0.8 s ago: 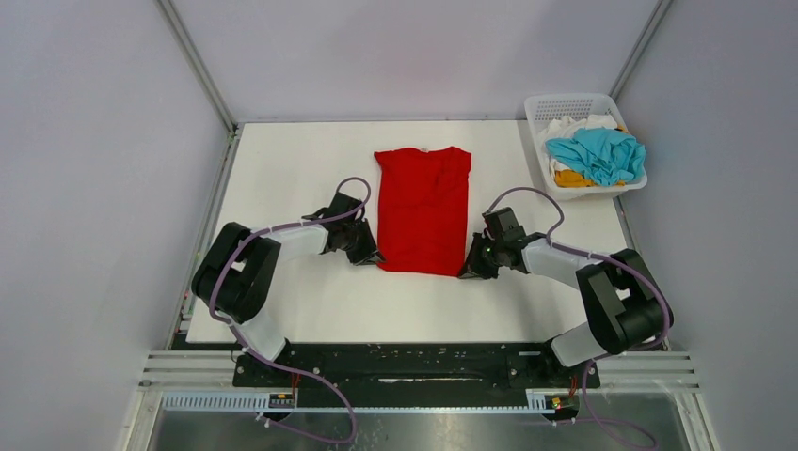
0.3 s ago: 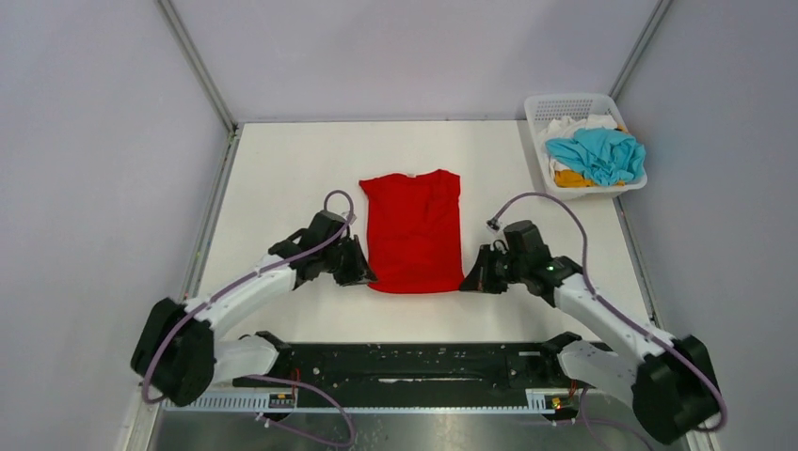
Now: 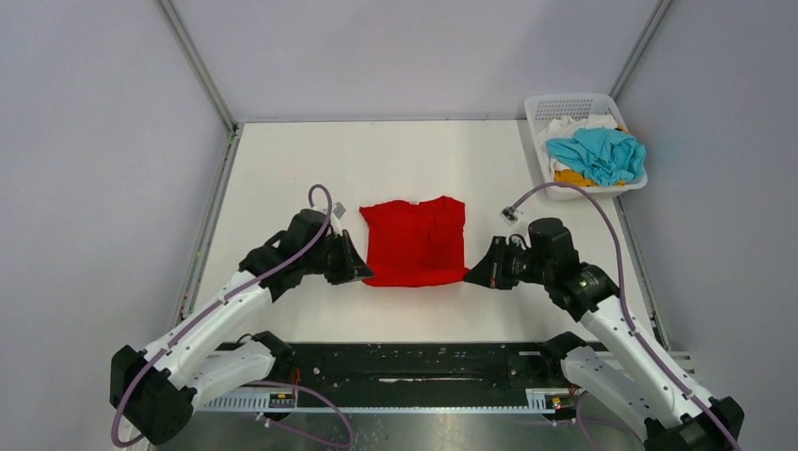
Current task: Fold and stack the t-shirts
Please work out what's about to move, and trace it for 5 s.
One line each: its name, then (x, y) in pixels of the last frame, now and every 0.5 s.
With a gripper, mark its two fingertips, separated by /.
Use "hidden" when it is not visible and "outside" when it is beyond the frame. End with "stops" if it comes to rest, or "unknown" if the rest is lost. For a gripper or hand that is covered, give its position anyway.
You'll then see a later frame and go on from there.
red t-shirt: (414, 243) (415, 238) (415, 235) (415, 233) (415, 233) (417, 231) (385, 207) (328, 175) (299, 162) stops
robot's left gripper: (373, 275)/(373, 275) (377, 226)/(377, 226) (382, 207)/(382, 207) (368, 201)/(396, 187) (364, 230)/(392, 220) (389, 233)/(391, 232) (358, 197)/(359, 197) (294, 166)/(295, 166) (265, 153)/(269, 151) (242, 140)/(272, 127) (308, 165)/(341, 153)
robot's right gripper: (465, 278)/(465, 278) (466, 232)/(466, 232) (462, 212)/(462, 212) (448, 191)/(476, 204) (463, 214)/(492, 223) (471, 212)/(501, 219) (476, 211)/(508, 219) (486, 209)/(519, 217) (487, 213)/(520, 221) (485, 216)/(518, 224) (501, 227)/(534, 238)

